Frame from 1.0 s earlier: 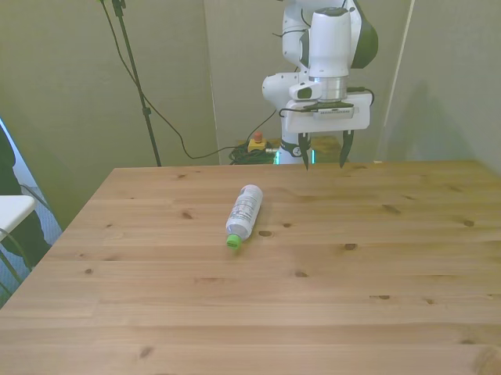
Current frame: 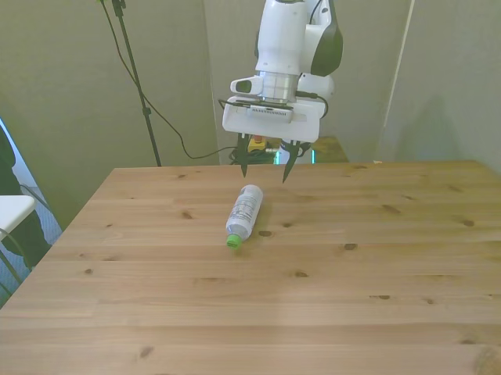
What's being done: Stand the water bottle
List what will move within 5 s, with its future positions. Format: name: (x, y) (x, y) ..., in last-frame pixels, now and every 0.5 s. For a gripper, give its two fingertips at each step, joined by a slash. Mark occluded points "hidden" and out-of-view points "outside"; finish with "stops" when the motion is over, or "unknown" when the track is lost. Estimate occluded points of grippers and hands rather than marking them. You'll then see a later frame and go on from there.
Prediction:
gripper: (246, 173)/(281, 179) (227, 197)/(264, 205) (227, 228)/(265, 235) (224, 236)/(261, 243) (225, 236)/(260, 243) (221, 237)/(256, 245) (219, 241)/(254, 248) (224, 243)/(252, 249) (234, 242)/(244, 243) (225, 224)/(234, 227) (223, 200)/(232, 204)

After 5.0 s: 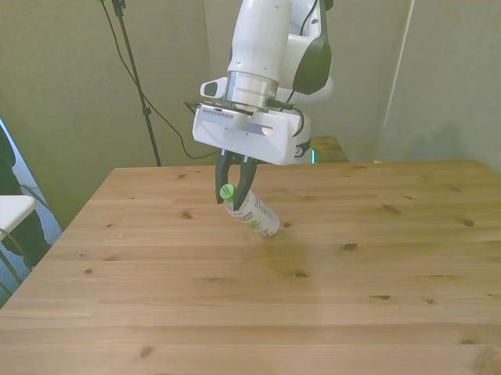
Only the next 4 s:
white water bottle with green cap: (253, 213) (253, 235) (254, 258) (263, 278) (265, 294) (257, 287) stops
gripper: (223, 200)/(232, 204) (221, 208)/(229, 214) (225, 221)/(230, 230) (243, 237)/(248, 247) (248, 252)/(253, 264) (243, 247)/(251, 266) (232, 228)/(245, 265) (253, 201)/(277, 237) (285, 178)/(322, 202)

